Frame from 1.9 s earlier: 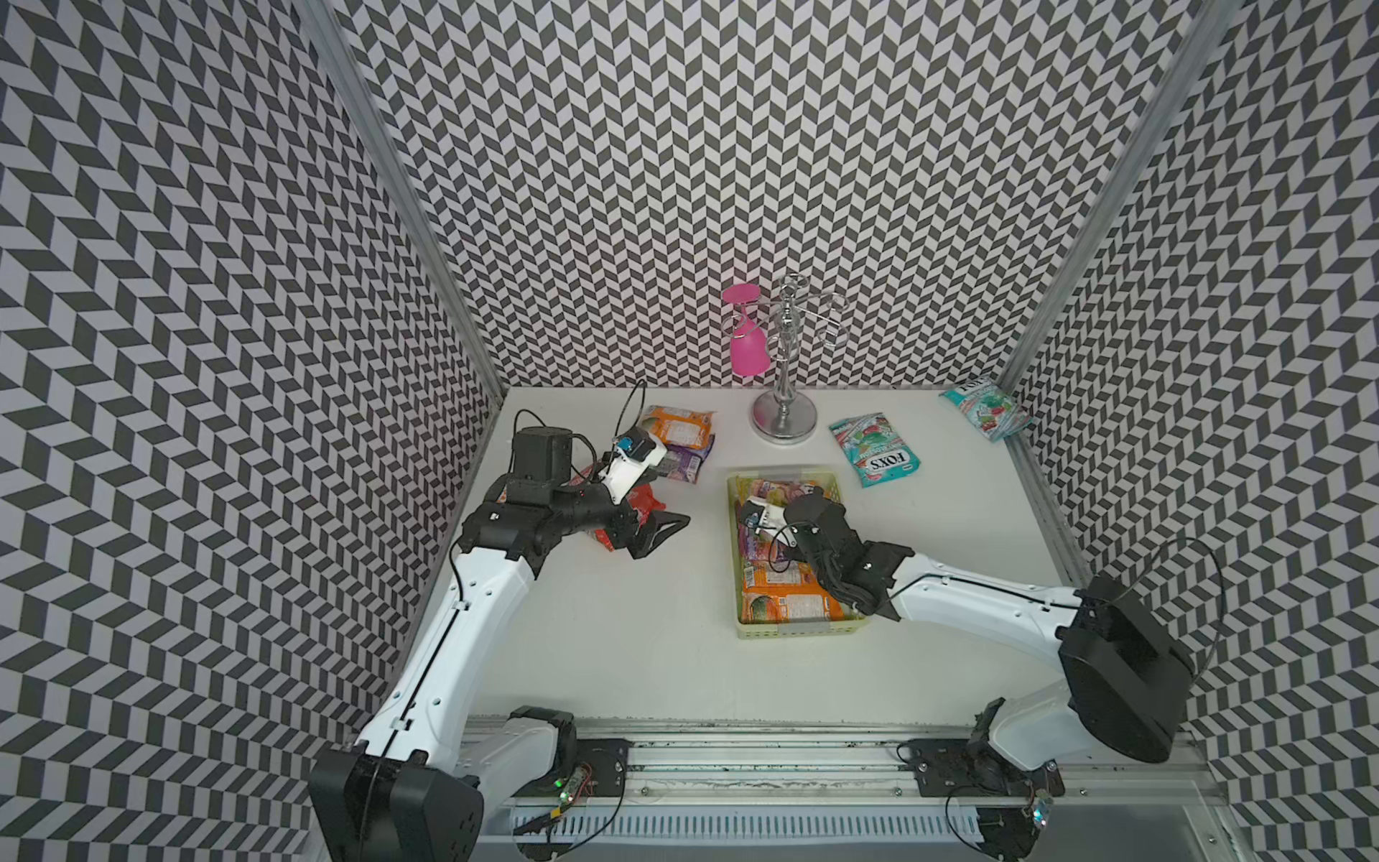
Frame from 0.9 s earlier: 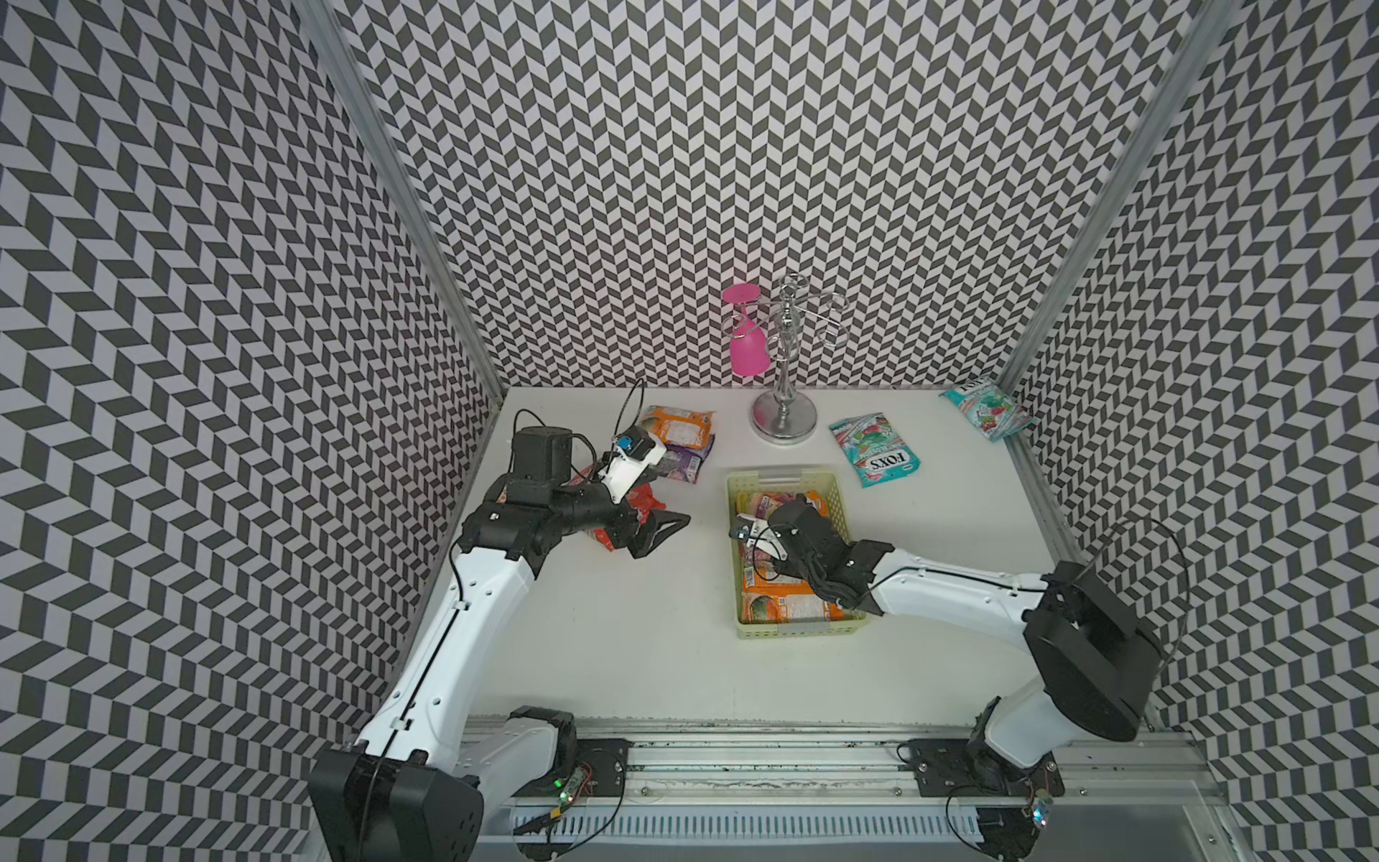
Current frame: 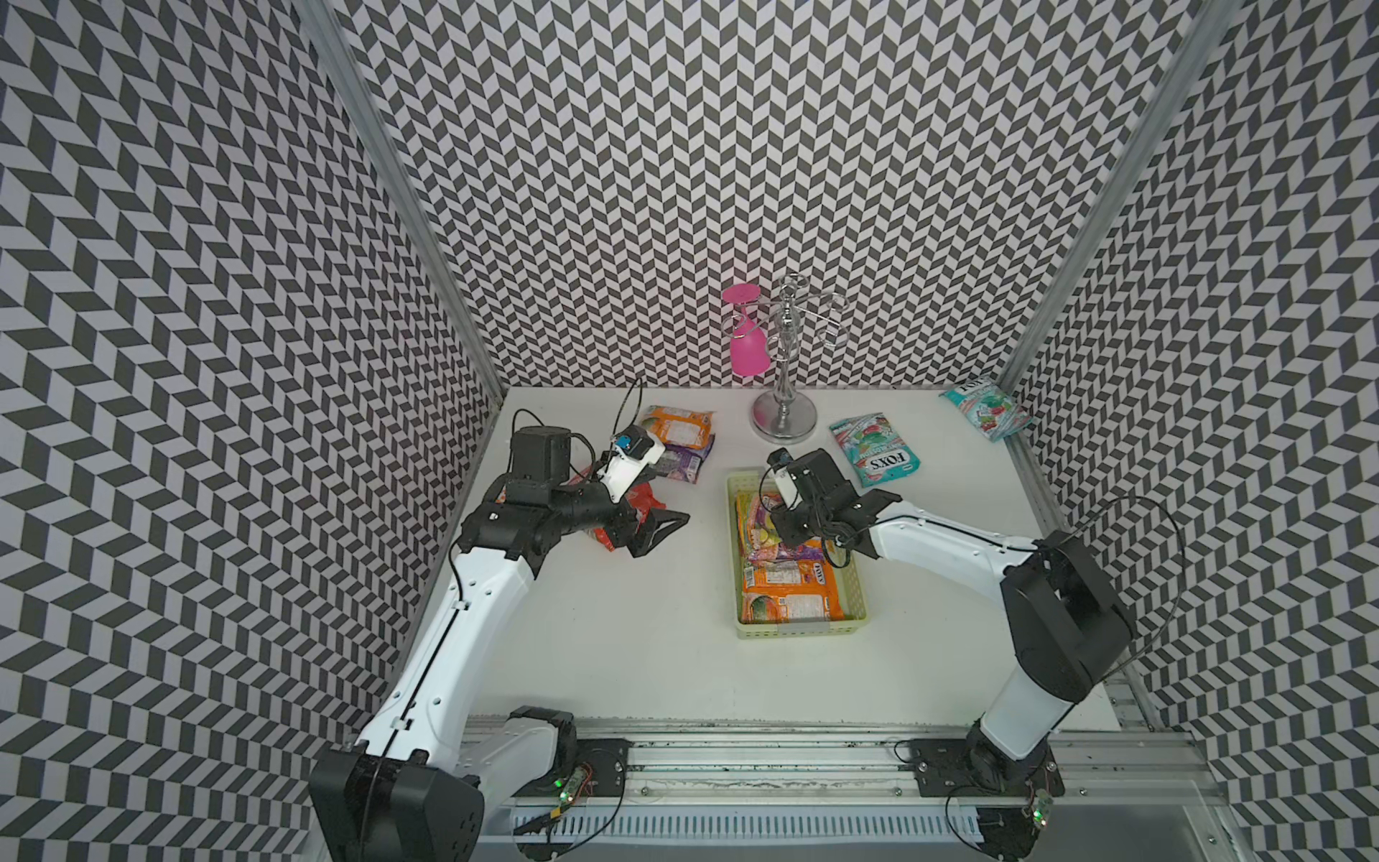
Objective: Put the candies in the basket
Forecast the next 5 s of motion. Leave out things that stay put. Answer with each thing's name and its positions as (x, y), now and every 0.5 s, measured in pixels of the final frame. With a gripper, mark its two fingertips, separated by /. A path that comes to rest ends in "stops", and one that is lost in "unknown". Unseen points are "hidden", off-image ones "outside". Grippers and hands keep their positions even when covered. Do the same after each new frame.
robot's left gripper: (656, 474)/(687, 518) (656, 475)/(687, 517) (650, 471)/(685, 510) (637, 464)/(677, 497) (623, 450)/(668, 476) (643, 419)/(674, 462) (660, 420)/(672, 464) (670, 422)/(675, 460) (672, 415)/(677, 450) (676, 414)/(680, 444) (677, 426)/(677, 427)
robot's right gripper: (772, 519)/(789, 510) (773, 539)/(789, 533) (764, 509)/(785, 501) (764, 514)/(786, 507) (806, 468)/(834, 461) (861, 487)/(917, 478) (876, 497)/(935, 490) stops

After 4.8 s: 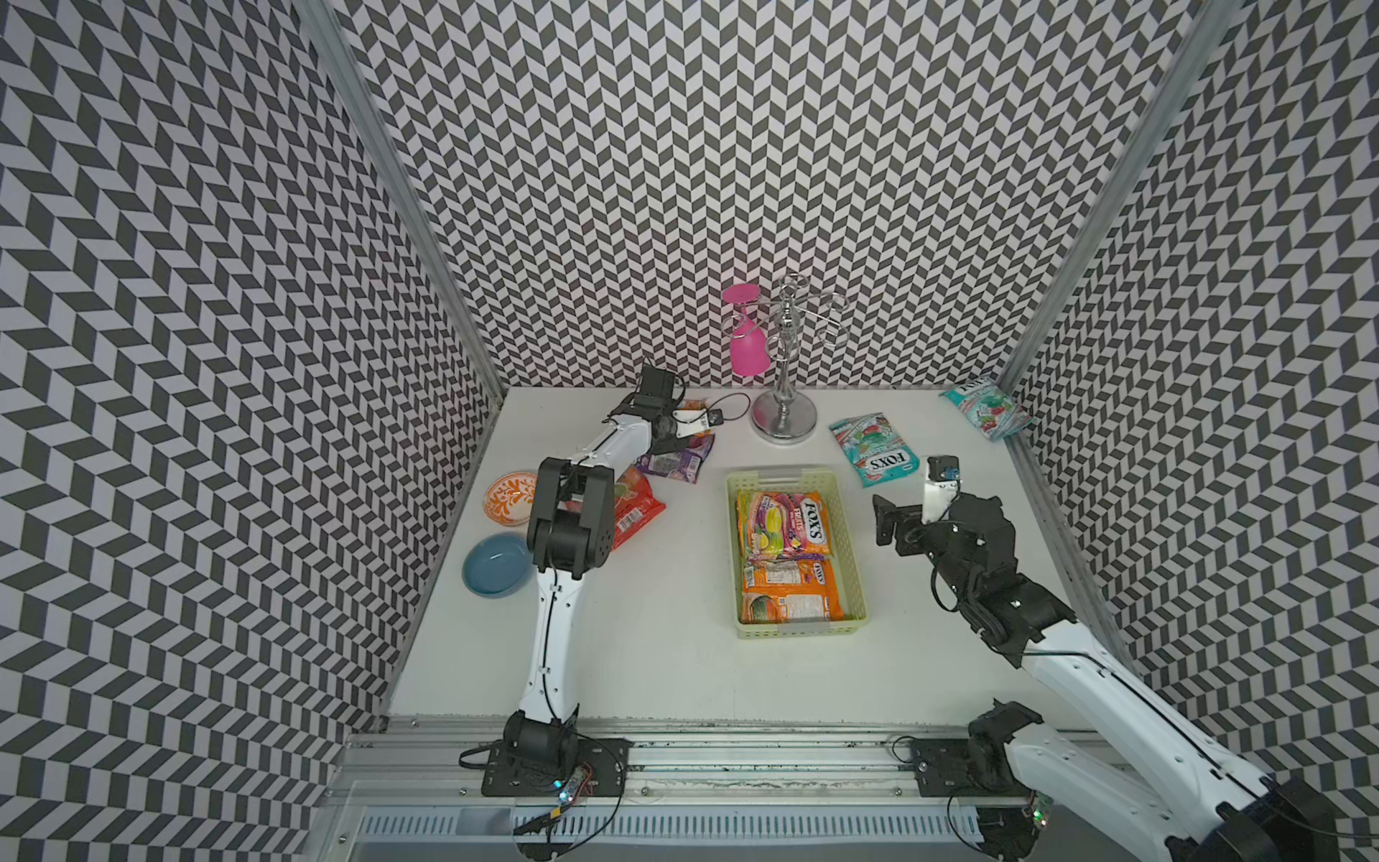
orange and pink Fox's candy bag: (679, 422) (713, 453) (748, 483) (782, 513) (791, 543) (788, 553) (785, 561) (784, 569) (787, 574) (792, 580) (795, 584)
robot's left gripper: (678, 425)/(680, 432) (674, 406)/(674, 407) (696, 412)/(696, 413) (754, 489)/(754, 490) (775, 533)/(775, 535) (779, 535)/(779, 538) (730, 479)/(741, 529) (689, 473)/(711, 527) stops
robot's right gripper: (875, 497)/(934, 490) (876, 497)/(935, 490) (868, 500)/(925, 488) (831, 533)/(868, 491) (798, 573)/(815, 525) (799, 549)/(800, 545) (799, 549)/(801, 546) (795, 559)/(798, 559) (800, 545)/(802, 547) (802, 563)/(804, 566) (801, 569)/(809, 575)

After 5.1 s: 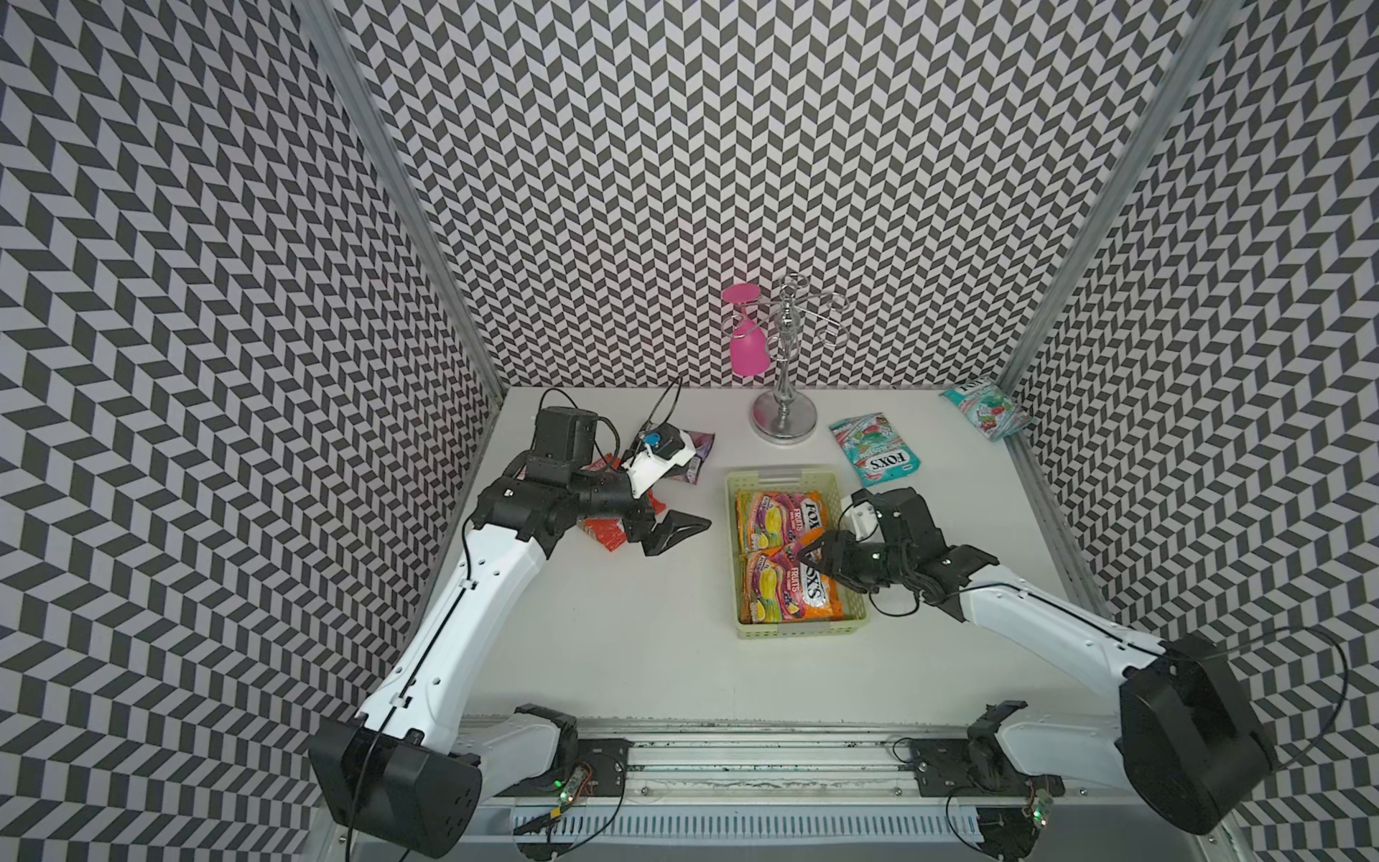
robot's right gripper: (798, 556)/(819, 568) (819, 563)/(830, 566) (825, 559)/(846, 560) (792, 563)/(814, 559) (767, 590)/(786, 584) (815, 503)/(842, 499) (854, 451)/(888, 448) (850, 432)/(880, 427) (843, 439)/(871, 433) (840, 451)/(862, 445) (853, 447)/(855, 446)

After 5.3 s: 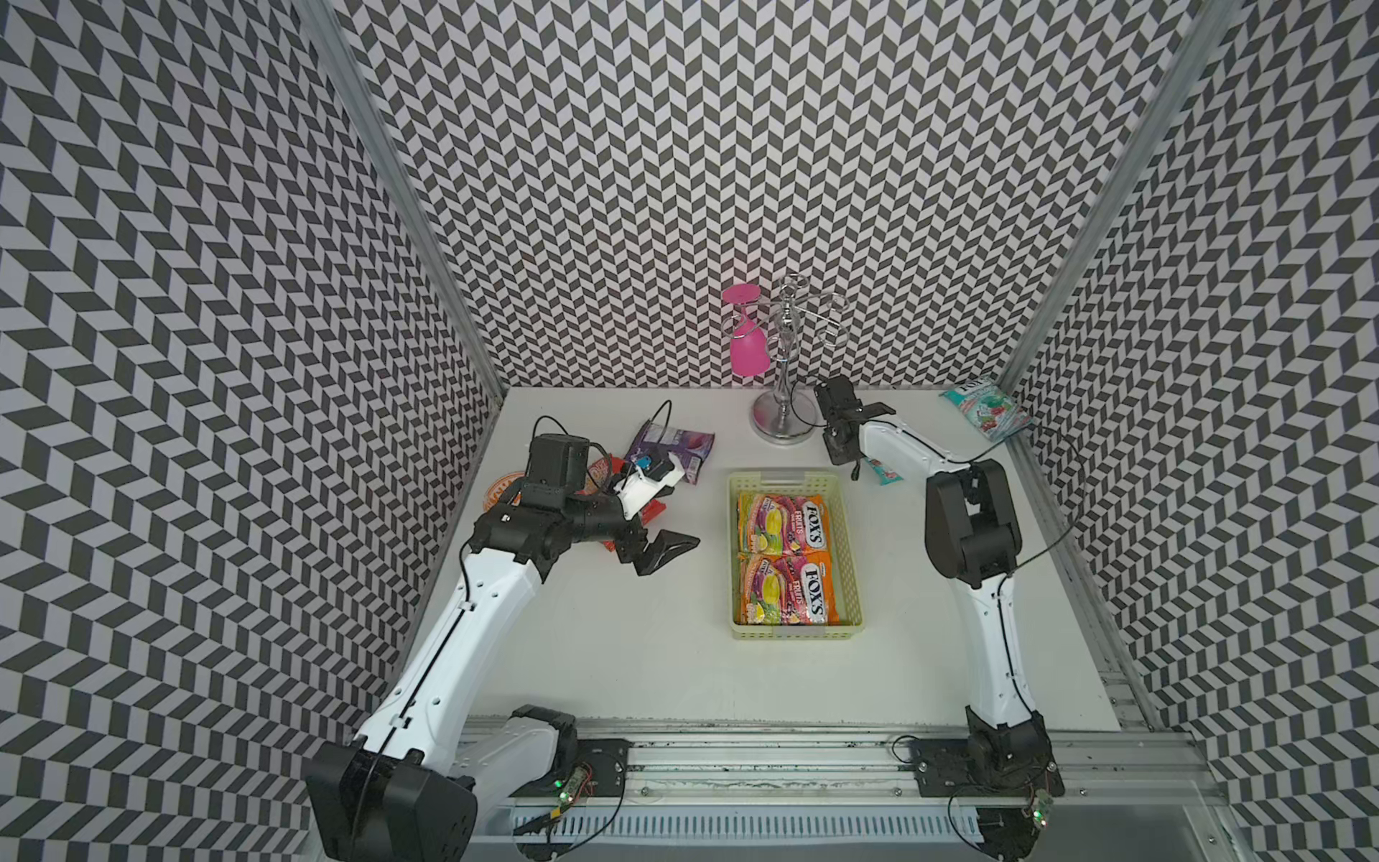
teal Fox's candy bag: (875, 450) (883, 451) (880, 462) (878, 462) (886, 455) (880, 453) (872, 449) (858, 449) (825, 464) (793, 480) (783, 495)
robot's right gripper: (860, 443)/(862, 443) (873, 429)/(875, 428) (862, 440)/(887, 432) (865, 480)/(893, 468) (881, 476)/(884, 475) (887, 466)/(889, 465) (899, 440)/(901, 439) (888, 431)/(890, 430) (830, 459)/(832, 458) (813, 471)/(815, 471) (811, 478)/(813, 478)

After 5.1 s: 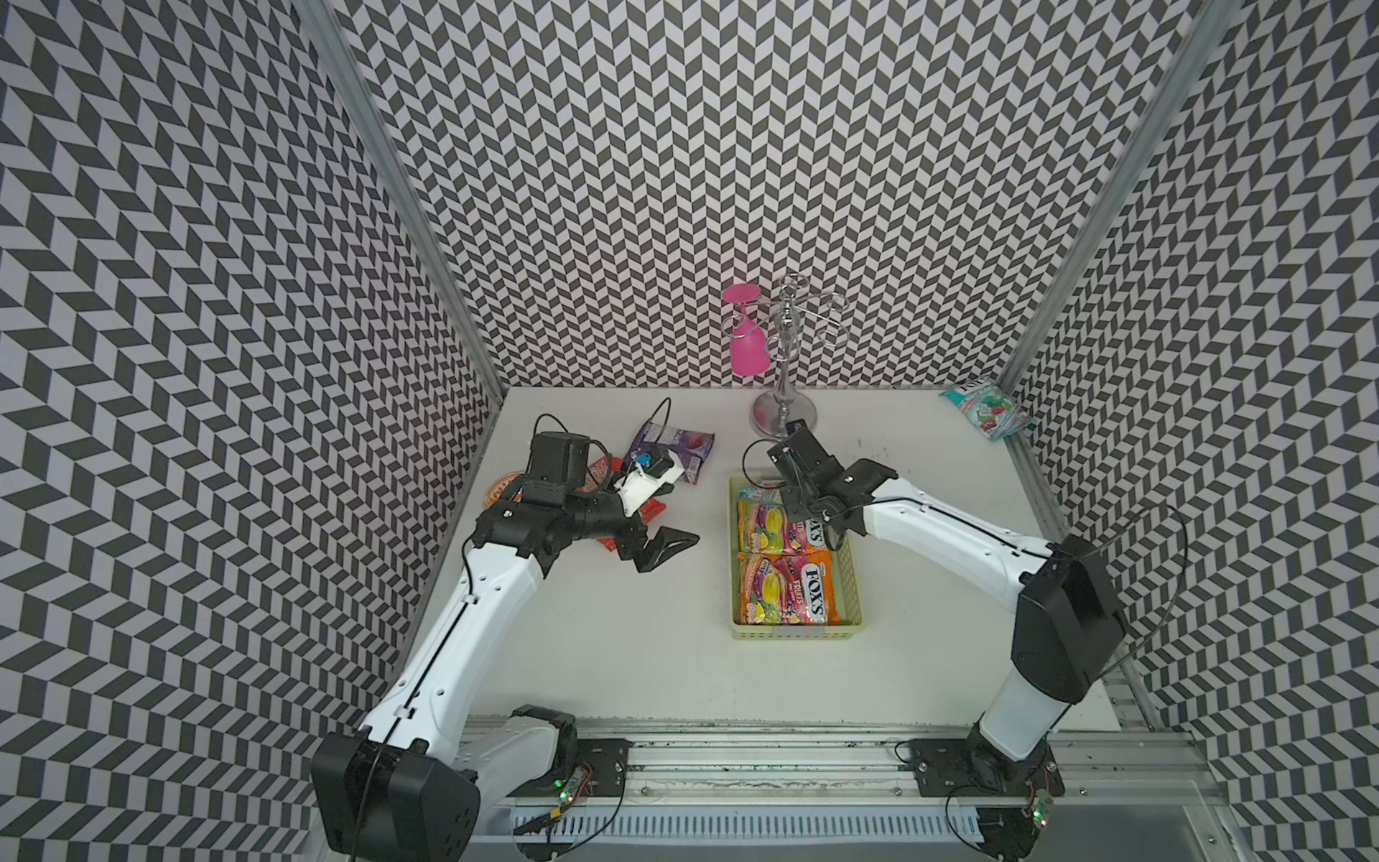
purple candy bag: (672, 453) (672, 453) (672, 453) (672, 453) (672, 453) (672, 453) (672, 453) (672, 453) (672, 451) (672, 448) (712, 422)
robot's left gripper: (673, 489)/(697, 539) (673, 490)/(697, 539) (673, 490)/(697, 539) (662, 480)/(691, 525) (631, 446)/(672, 479) (630, 418)/(669, 437) (619, 425)/(650, 431) (621, 423)/(645, 424) (639, 435)/(651, 434) (648, 426)/(648, 426) (692, 369)/(692, 370)
robot's right gripper: (806, 488)/(808, 488) (794, 547)/(802, 543) (773, 542)/(792, 531) (763, 513)/(782, 506) (764, 509)/(785, 501) (828, 485)/(872, 477) (863, 504)/(918, 494) (862, 510)/(918, 499) (860, 510)/(915, 498) (855, 513)/(908, 499) (841, 521)/(886, 499)

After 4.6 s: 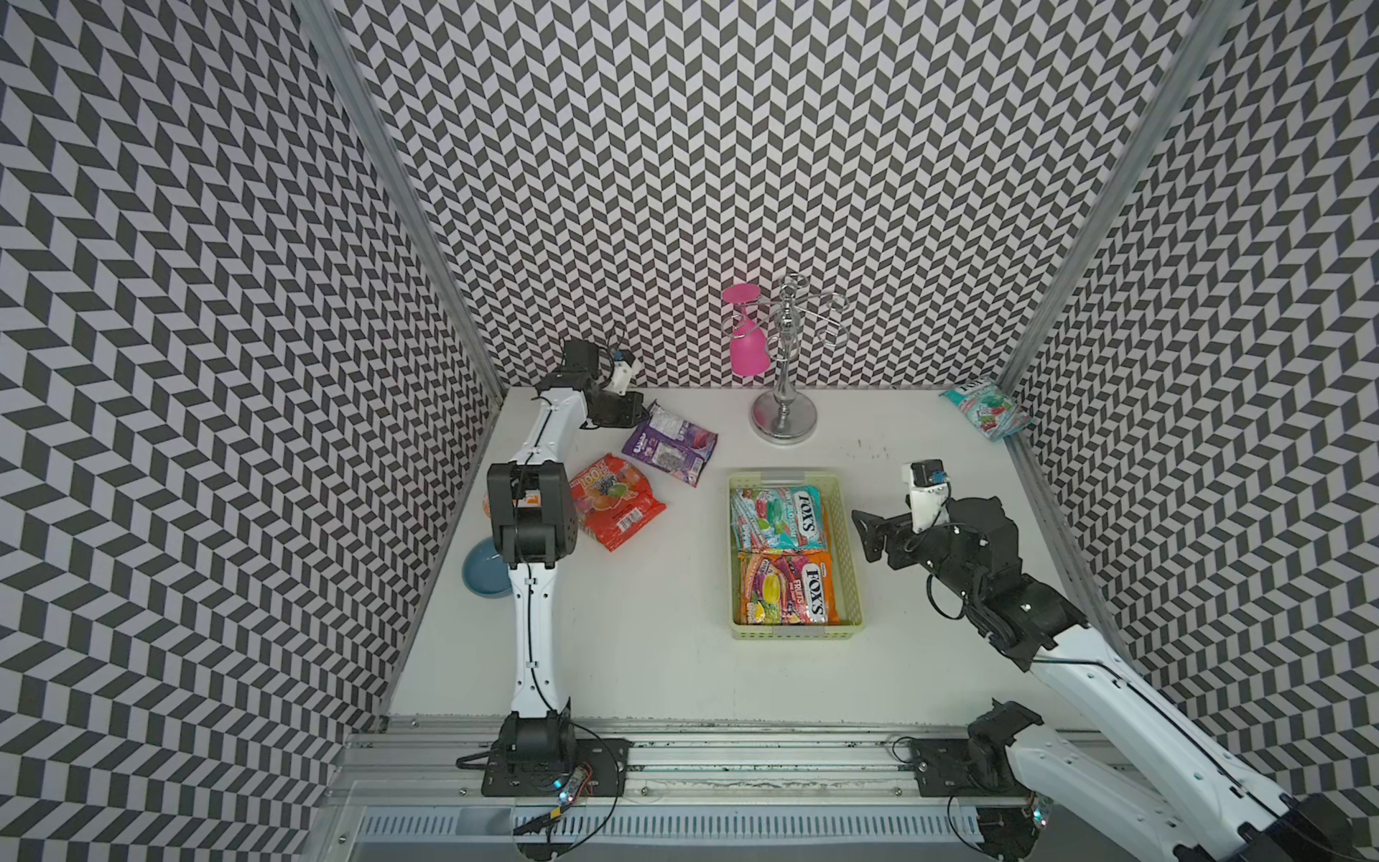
purple candy bag: (670, 444) (722, 417) (758, 419) (784, 470) (796, 503) (800, 532) (804, 537) (794, 542) (786, 552) (783, 568) (782, 578)
robot's left gripper: (649, 415)/(650, 415) (708, 370)/(709, 370) (760, 403)/(760, 404) (785, 461)/(786, 463) (799, 490)/(799, 491) (807, 500)/(807, 502) (786, 441)/(791, 496) (695, 422)/(722, 475) (660, 448)/(694, 493) stops
robot's right gripper: (853, 514)/(905, 499) (838, 520)/(883, 496) (832, 519)/(870, 481) (827, 531)/(856, 484) (817, 540)/(840, 493) (804, 544)/(809, 522) (812, 535)/(814, 530) (803, 534)/(805, 528) (796, 549)/(799, 543) (789, 560)/(791, 554) (775, 572)/(775, 567)

